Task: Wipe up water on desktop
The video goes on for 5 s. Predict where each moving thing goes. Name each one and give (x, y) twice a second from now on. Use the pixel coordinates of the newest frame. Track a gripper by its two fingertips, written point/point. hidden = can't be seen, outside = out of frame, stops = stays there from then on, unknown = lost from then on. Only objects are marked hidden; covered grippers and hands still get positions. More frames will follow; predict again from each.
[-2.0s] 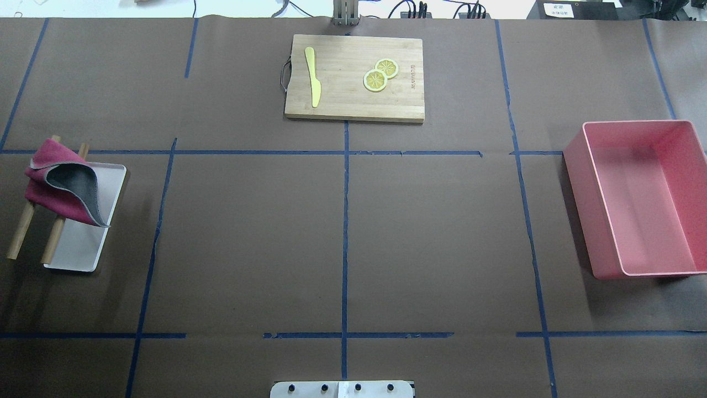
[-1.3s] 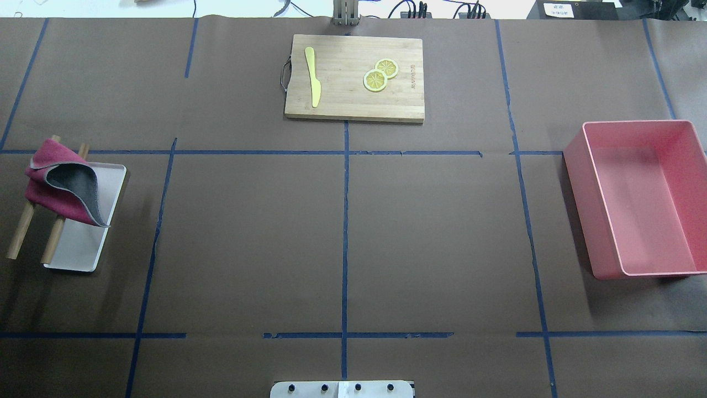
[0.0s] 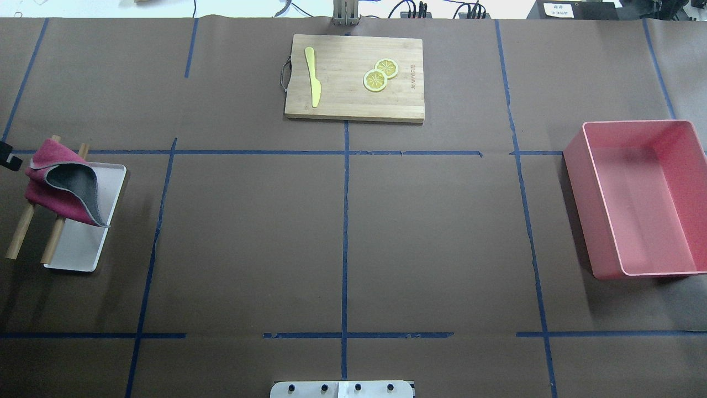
pink and grey cloth: (64, 185) (64, 185) (65, 185) (67, 184) (77, 177) (92, 163) (138, 151) (225, 162) (288, 167) (326, 167) (355, 165)
robot's left gripper: outside/(17, 167) (10, 167)/(55, 175) (21, 166)/(65, 176) (36, 167)/(65, 174) (57, 165)/(60, 165) (65, 155)/(69, 155) (117, 142)/(120, 142) (201, 154)/(203, 153) (261, 163)/(263, 162) (304, 158)/(306, 157) (329, 157)/(332, 156)
robot's right gripper: outside outside outside outside outside outside outside (681, 140)/outside (594, 116)/(634, 115) (482, 124)/(528, 120) (412, 150)/(459, 144)

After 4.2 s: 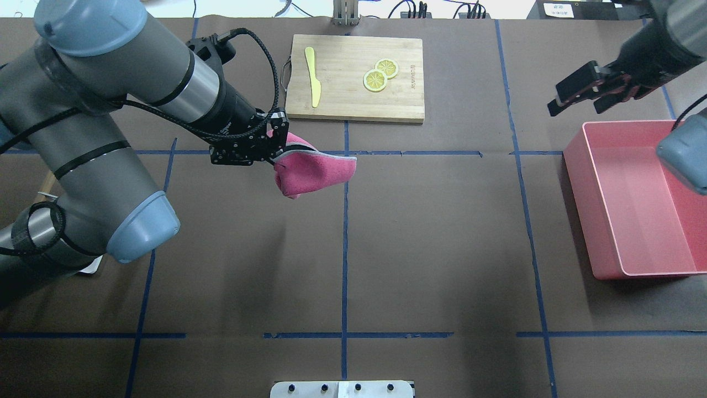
pink and grey cloth: (309, 168) (338, 166) (360, 165) (367, 167) (373, 168) (380, 177) (386, 188) (391, 191) (394, 188) (396, 188) (405, 186)
robot's left gripper: (281, 162)/(283, 161) (317, 157)/(320, 156) (333, 158)/(335, 157) (344, 156)/(347, 154) (351, 157)/(353, 155) (363, 170)/(366, 169) (370, 179)/(372, 178) (373, 180)/(376, 179) (377, 184)/(380, 183) (379, 187)/(381, 185) (360, 183)/(394, 168)
robot's right gripper: (549, 113)/(592, 111) (449, 135)/(497, 130) (399, 152)/(447, 146) (387, 152)/(434, 141) (377, 175)/(423, 152) (373, 190)/(417, 161) (372, 197)/(415, 168) (373, 199)/(407, 174) (379, 194)/(394, 184) (388, 190)/(391, 188) (411, 197)/(413, 195)

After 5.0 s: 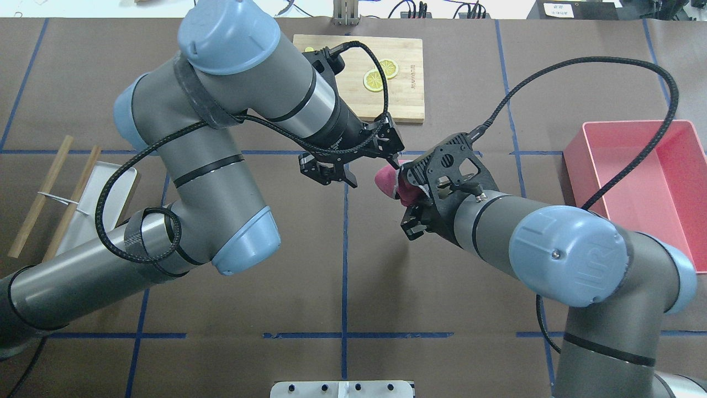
pink and grey cloth: (407, 186) (446, 221) (461, 250) (412, 250) (402, 238) (474, 244) (479, 255) (415, 256) (428, 251) (501, 242) (550, 218)
robot's left gripper: (357, 179)/(393, 163) (306, 122)/(353, 97) (214, 90)/(259, 74) (150, 62)/(194, 53) (76, 47)/(120, 47) (42, 56)/(86, 63) (24, 59)/(68, 67) outside/(3, 59) outside stops
robot's right gripper: (416, 198)/(418, 197) (466, 236)/(468, 235) (452, 252)/(454, 251) (382, 243)/(384, 243) (373, 222)/(375, 223) (483, 242)/(485, 242) (461, 245)/(463, 245) (373, 242)/(375, 242) (403, 237)/(405, 238) (485, 239)/(487, 239) (526, 210)/(528, 210)

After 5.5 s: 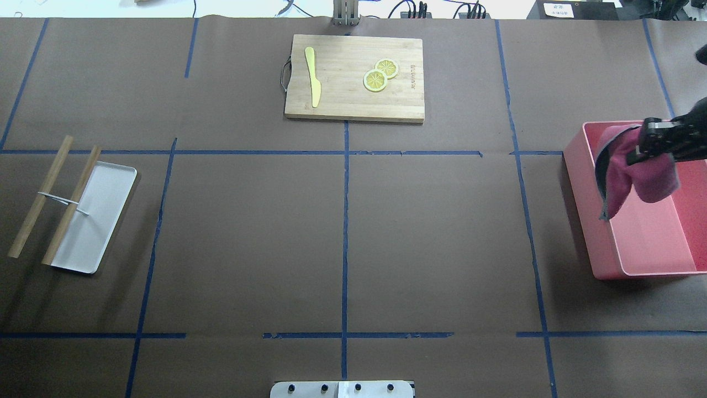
pink and grey cloth: (635, 169) (645, 175) (655, 181) (652, 189) (635, 200) stops
robot's right gripper: (625, 162)/(627, 163) (703, 175)/(705, 175) (669, 179)/(671, 179) (644, 181)/(655, 181) (663, 152)/(704, 152) outside outside stops

